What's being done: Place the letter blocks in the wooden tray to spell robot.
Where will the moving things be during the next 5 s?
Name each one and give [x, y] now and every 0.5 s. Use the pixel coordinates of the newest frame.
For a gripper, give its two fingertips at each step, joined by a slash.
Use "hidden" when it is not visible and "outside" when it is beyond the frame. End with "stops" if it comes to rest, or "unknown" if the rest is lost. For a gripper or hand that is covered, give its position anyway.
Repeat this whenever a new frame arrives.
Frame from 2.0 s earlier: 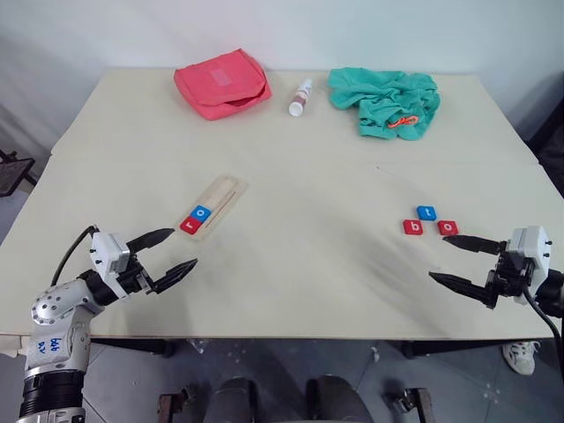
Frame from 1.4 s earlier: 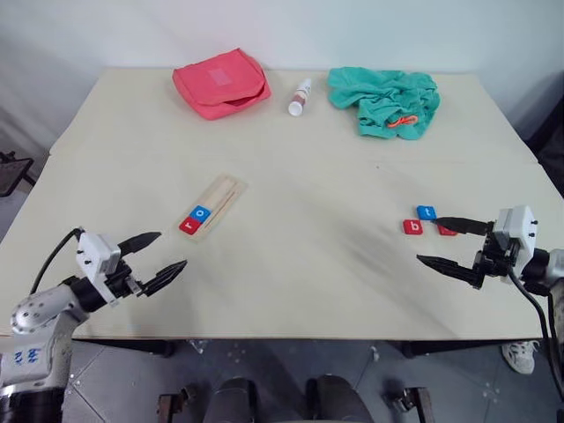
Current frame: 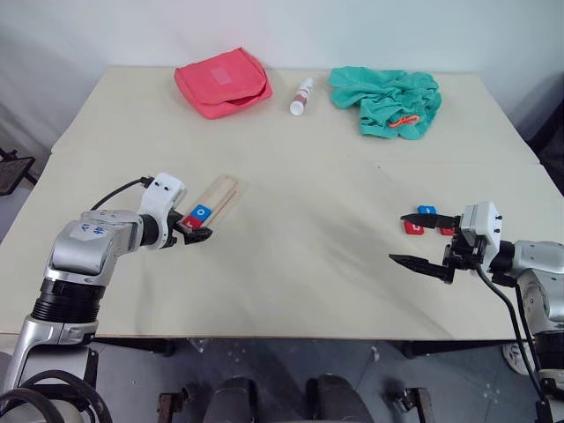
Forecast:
wooden tray: [212, 206] [229, 207] [249, 209] [323, 233] [342, 255] [343, 259] [341, 258] stops
red letter r block: [191, 224] [205, 223] [222, 221] [287, 231] [305, 249] stops
blue letter o block: [201, 212] [217, 213] [236, 214] [305, 229] [323, 250] [325, 255] [323, 254] stops
red letter b block: [413, 227] [418, 229] [424, 231] [426, 230] [428, 232] [427, 231] [426, 230] [426, 231] [421, 228] stops
red letter o block: [449, 228] [453, 230] [459, 233] [462, 233] [464, 234] [464, 234] [462, 233] [463, 234] [457, 230] [456, 230] hidden
blue letter t block: [427, 212] [432, 214] [437, 217] [441, 217] [443, 218] [442, 218] [441, 217] [441, 217] [435, 214] stops
left gripper: [181, 217]/[212, 232] [195, 215]/[222, 234] [212, 213]/[234, 236] [282, 221]/[293, 249] [300, 241]/[308, 269] [300, 238]/[308, 275] [281, 183]/[288, 226] [259, 219]/[263, 263] [251, 222]/[255, 264] [255, 221]/[258, 264] [259, 226]/[264, 269]
right gripper: [400, 218]/[389, 256] [406, 218]/[393, 255] [414, 219]/[399, 256] [434, 238]/[418, 277] [444, 244]/[424, 281] [445, 239]/[424, 276] [468, 234]/[430, 255] [479, 248]/[441, 260] [483, 248]/[444, 260] [477, 236]/[437, 249] [443, 219]/[406, 222]

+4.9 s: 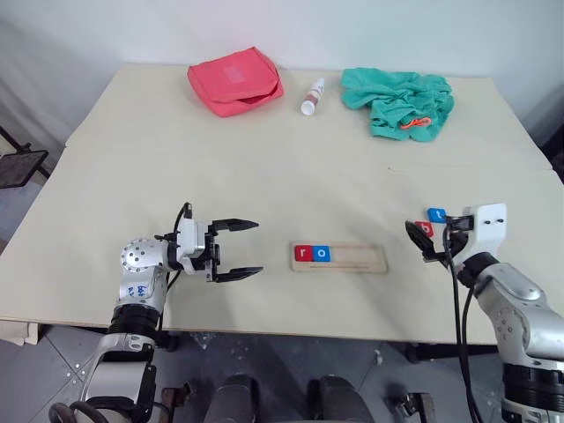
red letter b block: [423, 229] [418, 226] [414, 226] [415, 240] [416, 254] [412, 262] [412, 263] [410, 263] [404, 255] [389, 241] [366, 244]
blue letter t block: [437, 215] [432, 212] [427, 211] [427, 211] [427, 211] [429, 211] [430, 212] [428, 212] [427, 211] hidden hidden
left gripper: [259, 225]/[264, 268] [258, 230]/[265, 273] [257, 228]/[265, 271] [257, 234]/[262, 277] [257, 239]/[259, 284] stops
right gripper: [443, 218]/[405, 221] [443, 222]/[407, 227] [435, 223]/[397, 227] [431, 237]/[400, 238] [426, 250]/[403, 249] [430, 250]/[395, 248] [420, 246]/[401, 273] [413, 249]/[413, 284] [407, 244]/[408, 270] [393, 232]/[394, 252] [369, 234]/[371, 253]

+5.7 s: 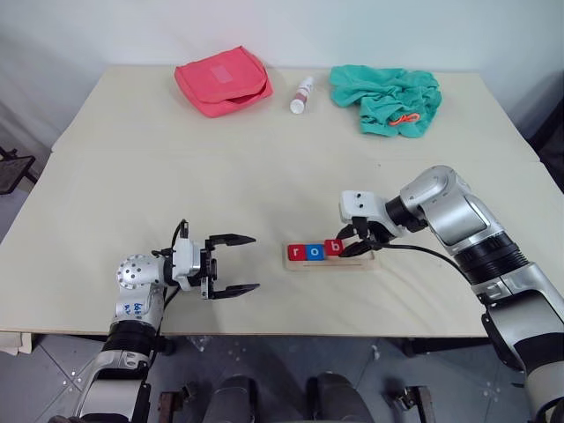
red letter o block: hidden hidden hidden [455, 227] [451, 226] [450, 226] [446, 231] [440, 237] [434, 242] [427, 250] [423, 256]
right gripper: [337, 237]/[338, 256] [379, 239]/[372, 258] [433, 242]/[413, 259] [487, 244]/[455, 261] [505, 239]/[469, 255] [495, 240]/[461, 256] [477, 240]/[447, 252] [460, 240]/[435, 246] [443, 240]/[423, 241] [433, 241]/[418, 254] [424, 242]/[416, 268]

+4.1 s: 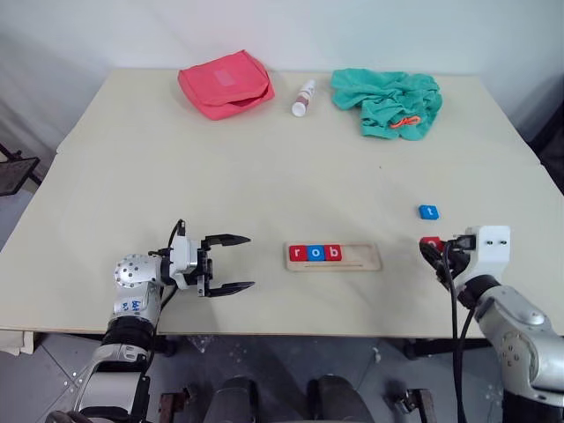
blue letter o block: [316, 253] [316, 253] [316, 253] [318, 254] [316, 253] [318, 253] [318, 253] [320, 254] stops
red letter b block: [333, 253] [333, 253] [334, 253] [335, 253] [333, 253] [336, 253] [336, 252] [337, 253] [344, 255] stops
red letter o block: [431, 244] [427, 251] [422, 258] [421, 263] [416, 255] [369, 253] [355, 252] [356, 253] [363, 256] stops
blue letter t block: [428, 212] [429, 212] [430, 212] [431, 213] [428, 212] hidden hidden hidden [442, 217] [444, 218] [440, 216]
right gripper: [441, 241]/[420, 242] [431, 241]/[417, 257] [422, 242]/[415, 271] [413, 241]/[417, 276] [412, 243]/[415, 265] [366, 243]/[368, 263] [350, 238]/[352, 266] [351, 234]/[353, 269] [389, 226]/[378, 257] [453, 210]/[423, 231] [471, 205]/[435, 214]

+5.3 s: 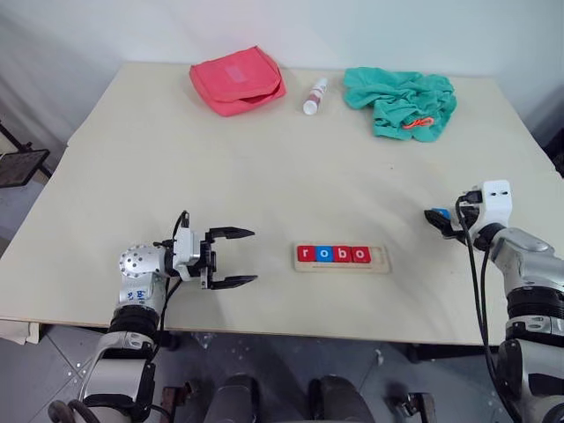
blue letter t block: [440, 216] [441, 215] [441, 228] [426, 258] [426, 259] [426, 259] [426, 259] [421, 258] [392, 241] [380, 255] [379, 253]
left gripper: [256, 233]/[258, 277] [244, 227]/[247, 271] [234, 221]/[236, 266] [233, 227]/[234, 272] [235, 225]/[236, 270] [237, 228]/[238, 274] [238, 231]/[239, 278] [238, 234]/[239, 279] [243, 233]/[244, 279] [245, 234]/[246, 280] [244, 237]/[246, 284]
right gripper: [460, 206]/[424, 211] [452, 210]/[428, 212] [449, 222]/[425, 226] [440, 249]/[415, 250] [449, 249]/[410, 262] [435, 241]/[419, 267] [422, 234]/[428, 271] [420, 249]/[425, 267] [394, 232]/[395, 251] [381, 245]/[383, 265] [380, 243]/[382, 262]

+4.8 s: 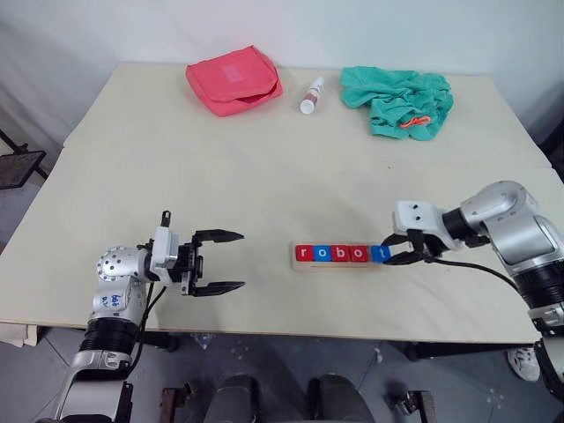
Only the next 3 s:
right gripper: [382, 244]/[383, 263] [378, 242]/[381, 260] [377, 243]/[379, 261] [369, 239]/[374, 272] [384, 250]/[385, 261] [379, 255]/[380, 259] [389, 240]/[389, 247]

